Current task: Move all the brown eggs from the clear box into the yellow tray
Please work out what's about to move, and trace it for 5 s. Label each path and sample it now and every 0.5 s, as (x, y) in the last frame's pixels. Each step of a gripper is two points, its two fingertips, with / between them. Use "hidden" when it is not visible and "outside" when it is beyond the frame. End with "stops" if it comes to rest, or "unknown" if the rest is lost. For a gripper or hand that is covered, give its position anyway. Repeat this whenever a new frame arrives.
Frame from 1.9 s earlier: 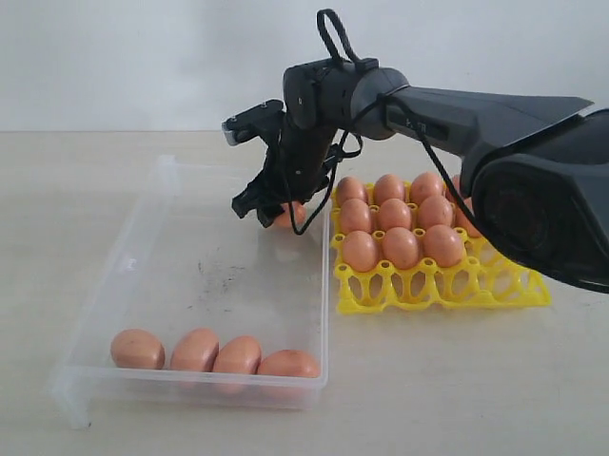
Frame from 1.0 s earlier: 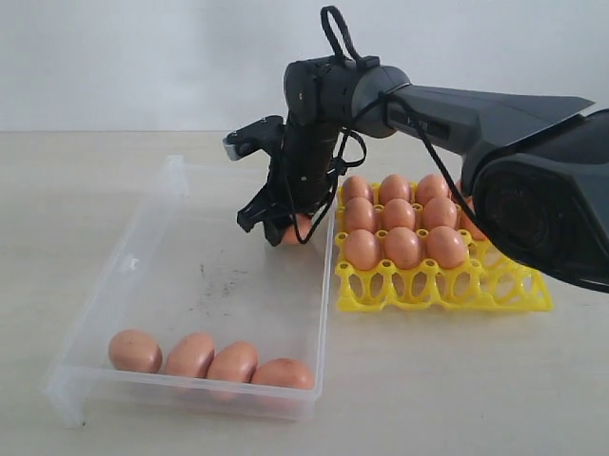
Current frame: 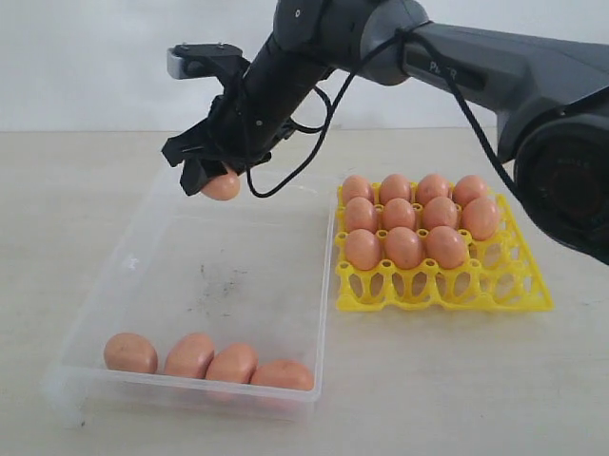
brown egg: (220, 184) (236, 179) (252, 174) hidden (487, 129) (502, 164) (495, 237) (493, 228) (496, 227) (492, 232) (488, 237)
robot's right gripper: (187, 186)/(218, 177) (182, 174)/(213, 163) (203, 139)/(234, 125) (257, 160)/(289, 142) (454, 133)/(496, 127) (470, 165)/(503, 157) (470, 232)/(494, 225) (467, 223)/(492, 215) (470, 223)/(495, 215) (456, 220)/(481, 211) (459, 220)/(492, 211)

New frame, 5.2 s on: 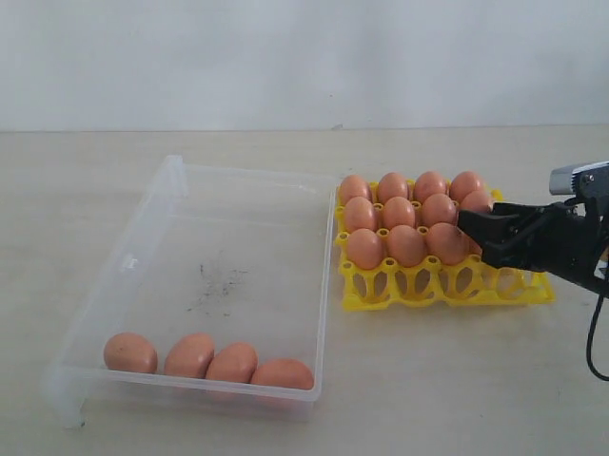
brown egg: (189, 358) (189, 358) (189, 358) (189, 358) (189, 358) (189, 358) (189, 358) (189, 358) (189, 358) (189, 358) (215, 329)
brown egg: (130, 354) (130, 354) (130, 354) (130, 354) (130, 354) (130, 354) (130, 354) (130, 354) (130, 354) (126, 355) (144, 364)
robot's right gripper: (461, 218)/(493, 210) (477, 175)/(513, 168) (446, 133)/(446, 133) (334, 166)/(334, 166) (252, 160)/(252, 160) (324, 71)/(324, 71) (373, 145)/(373, 145) (202, 285)/(202, 285) (176, 341)/(229, 311) (155, 371)/(213, 348) (202, 354)/(240, 314)

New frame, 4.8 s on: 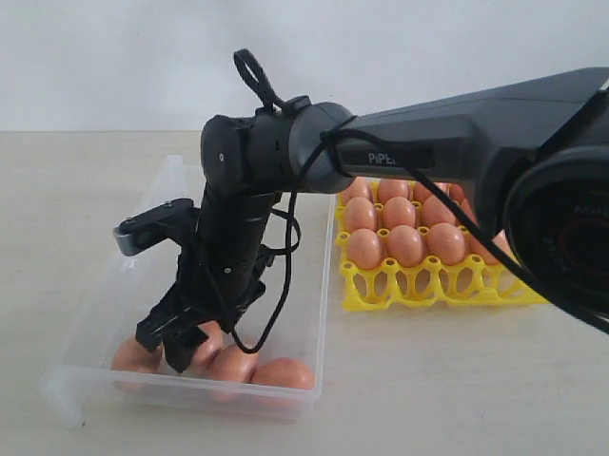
brown egg: (201, 345) (236, 306) (238, 307) (238, 305) (241, 308) hidden hidden hidden hidden (293, 150) (351, 145)
brown egg: (136, 362) (156, 367) (194, 351) (194, 350) (190, 351) (197, 349) stops
robot's right gripper: (172, 368)/(218, 333) (221, 341)/(249, 303) (225, 343)/(247, 302) (223, 339)/(240, 297) (218, 336)/(239, 287) (244, 332)/(255, 288) (243, 326)/(247, 282) (239, 314)/(239, 280) (216, 295)/(233, 267) (257, 198)/(284, 173) (343, 96)/(388, 81)

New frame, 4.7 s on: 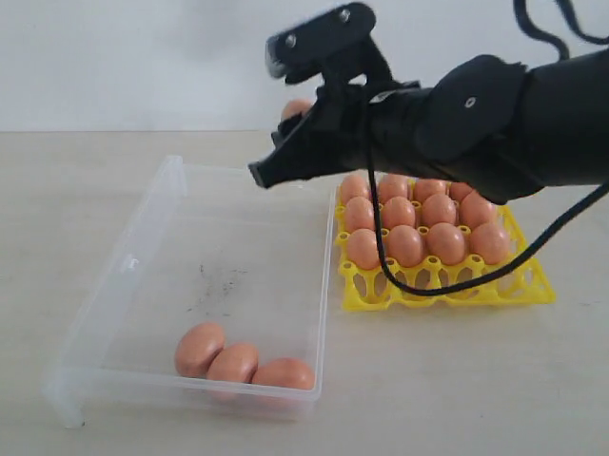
brown egg: (299, 117) (386, 164) (428, 203) (401, 231) (379, 254) (375, 256) (365, 257) (358, 255) (360, 245) (361, 242) (358, 248)
yellow egg tray: (440, 248) (440, 248) (440, 248) (440, 248) (439, 247) (434, 244) (431, 243) (431, 242) stops
robot's right gripper: (275, 145)/(310, 124) (384, 151)/(426, 134) (375, 240)/(397, 214) (359, 277)/(374, 255) (360, 268)/(376, 250) (357, 271)/(371, 251) (353, 279)/(365, 257) (340, 272)/(354, 249) (341, 261)/(357, 240) stops

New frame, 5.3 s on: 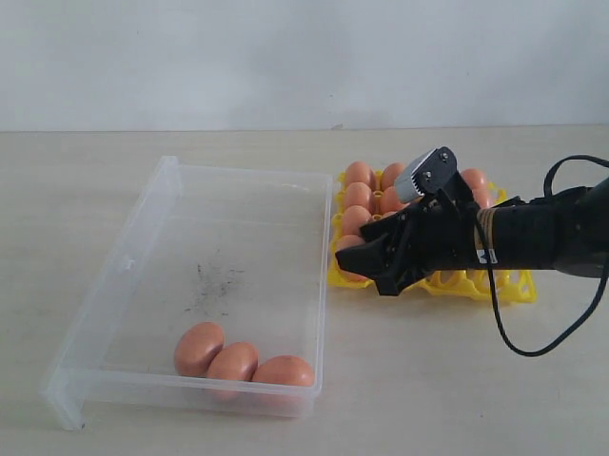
robot's right gripper: (340, 260)/(363, 236) (337, 217)/(362, 198) (208, 220)/(208, 220) (194, 208)/(194, 208) (343, 126)/(343, 126) (253, 234)/(253, 234) (232, 328)/(249, 316) (215, 332)/(256, 307) (208, 324)/(249, 299) (204, 322)/(246, 300) (178, 304)/(223, 286)

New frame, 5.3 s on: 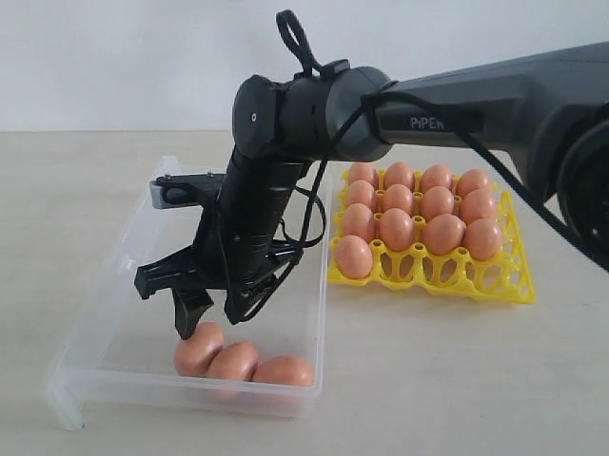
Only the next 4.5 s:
brown egg: (199, 349) (193, 351) (213, 334) (231, 319) (259, 314) (270, 317) (263, 321) hidden (305, 145) (398, 134)
robot's right gripper: (179, 333)/(226, 319) (167, 341)/(216, 332) (195, 344)/(231, 315) (223, 332)/(240, 293) (241, 337)/(245, 295) (269, 343)/(265, 302) (273, 341)/(271, 303) (244, 319)/(256, 289) (225, 231)/(249, 204) (394, 134)/(435, 118)

